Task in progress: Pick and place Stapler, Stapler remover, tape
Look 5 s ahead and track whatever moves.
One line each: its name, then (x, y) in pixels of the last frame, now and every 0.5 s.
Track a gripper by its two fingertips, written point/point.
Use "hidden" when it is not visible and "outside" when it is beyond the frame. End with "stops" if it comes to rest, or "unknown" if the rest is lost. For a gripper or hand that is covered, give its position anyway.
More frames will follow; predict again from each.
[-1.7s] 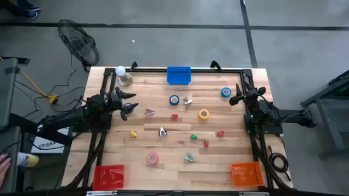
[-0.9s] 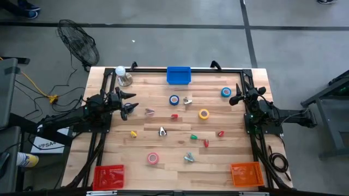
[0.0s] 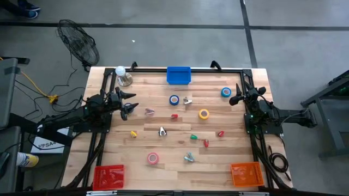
robot's right gripper: (236, 84)/(243, 81) (236, 84)/(243, 81) (236, 84)/(243, 81) (236, 84)/(243, 81) (236, 84)/(243, 81) (225, 92)/(229, 88) (225, 92)/(229, 88) (222, 93)/(227, 88) (224, 87)/(230, 83) (228, 89)/(234, 86) (228, 92)/(234, 89)

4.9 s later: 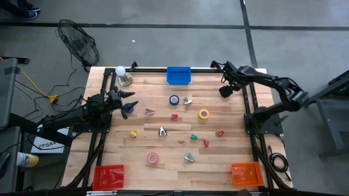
light blue tape roll: hidden hidden hidden (226, 93) (223, 93) (220, 94) (206, 81) hidden hidden hidden (183, 76)
robot's right gripper: (229, 92)/(235, 89) (228, 93)/(234, 90) (227, 93)/(233, 90) (227, 94)/(233, 93) (230, 94)/(230, 94) (224, 95)/(225, 94) (208, 77)/(209, 77) (193, 70)/(193, 70) (187, 71)/(188, 70) stops

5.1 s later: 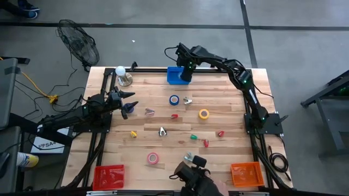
yellow tape roll: (204, 114) (204, 114) (204, 114) (204, 114) (204, 114) (204, 114) hidden hidden hidden (181, 77) (175, 73)
robot's right gripper: (188, 72)/(189, 70) (194, 70)/(196, 67) (205, 83)/(207, 78) (211, 97)/(214, 92) (208, 107)/(211, 102) (204, 111)/(208, 106) (206, 113)/(209, 109) (205, 109)/(206, 109) (191, 87)/(192, 86) (180, 74)/(181, 74) (175, 71)/(175, 70)

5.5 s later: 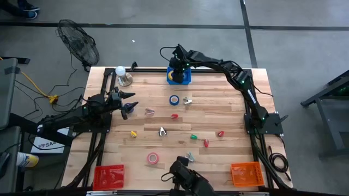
robot's right gripper: (173, 73)/(173, 72) (176, 74)/(176, 74) (176, 74)/(177, 71) (180, 73)/(181, 69) (179, 91)/(178, 86) (177, 105)/(175, 100) (177, 106)/(175, 101) (176, 105)/(175, 102) (177, 104)/(177, 103) (180, 92)/(180, 90) (185, 77)/(185, 76)

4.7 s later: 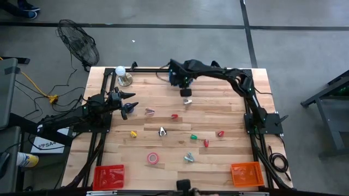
robot's right gripper: (181, 85)/(181, 84) (183, 75)/(183, 74) (183, 78)/(183, 77) (184, 76)/(184, 75) (185, 76)/(185, 75) (185, 77)/(185, 75) (185, 77)/(185, 75) (185, 77)/(185, 75) (186, 77)/(186, 73) stops

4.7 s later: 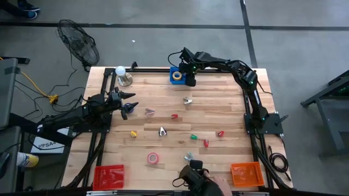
robot's left gripper: (135, 95)/(138, 103) (135, 95)/(138, 103) (135, 95)/(138, 103) (135, 94)/(138, 102) (134, 93)/(138, 100) (132, 93)/(137, 99) (132, 99)/(137, 105) (129, 105)/(135, 109) (127, 107)/(134, 112) (127, 112)/(132, 117) (130, 115)/(131, 116)
robot's right gripper: (187, 77)/(188, 73) (187, 73)/(187, 69) (191, 73)/(192, 69) (196, 75)/(197, 71) (198, 86)/(199, 82) stops

